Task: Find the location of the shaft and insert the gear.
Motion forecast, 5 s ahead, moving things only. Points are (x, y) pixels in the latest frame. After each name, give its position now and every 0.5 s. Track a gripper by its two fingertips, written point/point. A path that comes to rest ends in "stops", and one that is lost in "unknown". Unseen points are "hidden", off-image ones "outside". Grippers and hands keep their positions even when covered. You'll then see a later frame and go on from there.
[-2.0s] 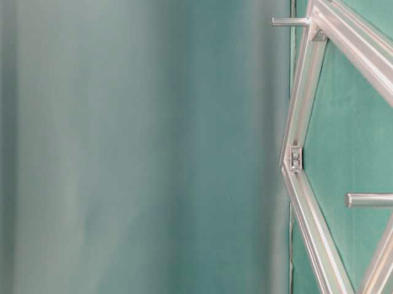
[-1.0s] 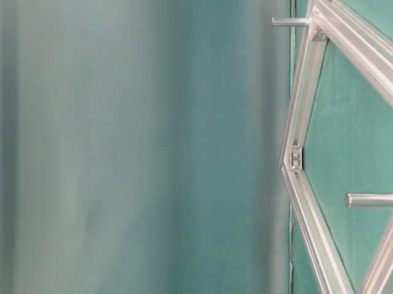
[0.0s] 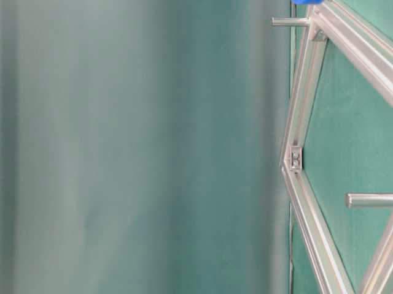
blue plastic gear: (308, 1) (295, 5) (295, 40) (307, 97) (319, 149) (337, 173) (342, 179) (347, 186) (349, 204) stops
black robot gripper: outside outside (292, 21)/(278, 50) (304, 95)/(289, 106) (316, 153)/(301, 153) (334, 181)/(317, 173) (341, 186)/(323, 177) (348, 193)/(328, 182) (349, 216)/(330, 199) stops

